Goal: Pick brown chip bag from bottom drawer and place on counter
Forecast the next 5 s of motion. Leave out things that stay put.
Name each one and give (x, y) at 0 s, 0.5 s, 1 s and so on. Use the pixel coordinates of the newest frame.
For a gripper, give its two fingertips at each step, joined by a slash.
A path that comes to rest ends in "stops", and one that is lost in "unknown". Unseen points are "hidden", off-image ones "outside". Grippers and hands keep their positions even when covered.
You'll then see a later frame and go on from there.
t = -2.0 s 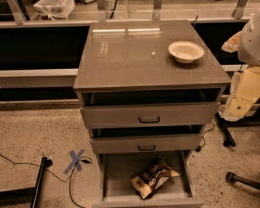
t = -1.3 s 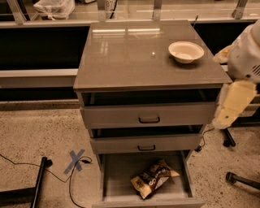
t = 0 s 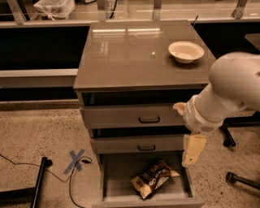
robot gripper with yellow fingers: (173, 106)/(186, 165) (168, 131)/(180, 185) (166, 140)/(178, 191) (166, 145)/(179, 192) (170, 157)/(185, 199) (166, 158)/(183, 199) (162, 158)/(179, 199) (160, 160)/(174, 197) (158, 160)/(171, 197) (158, 162)/(164, 193) (158, 167)/(158, 186)

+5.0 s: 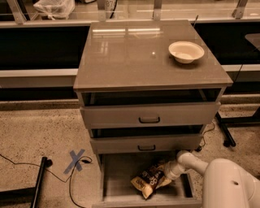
brown chip bag: (153, 179) (154, 178) (155, 176) (161, 177) (171, 176) (173, 164) (173, 147) (175, 139) (171, 128) (160, 106) (154, 88)
robot gripper with yellow fingers: (158, 167)/(158, 186) (160, 167)/(160, 180) (162, 167)/(163, 173) (169, 167)/(171, 174) (183, 165)/(185, 172) (186, 151)/(188, 158) (184, 131)/(187, 139) (186, 123)/(188, 131) (185, 111)/(187, 120) (180, 84)/(181, 96) (175, 61)/(177, 76)

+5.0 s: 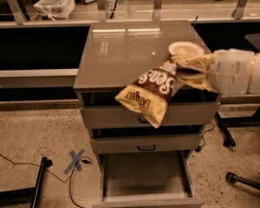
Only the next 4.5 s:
brown chip bag: (154, 88) (146, 65) (138, 42) (126, 33) (118, 33) (116, 36) (116, 39) (119, 42) (118, 44) (118, 45)
robot gripper with yellow fingers: (175, 61)/(177, 76) (167, 38)/(167, 52) (158, 14)/(157, 27) (142, 7)/(141, 21) (129, 10)/(130, 22) (126, 14)/(126, 25) (126, 20)/(126, 31) (128, 21)/(128, 35) (127, 17)/(127, 41) (125, 14)/(126, 46)

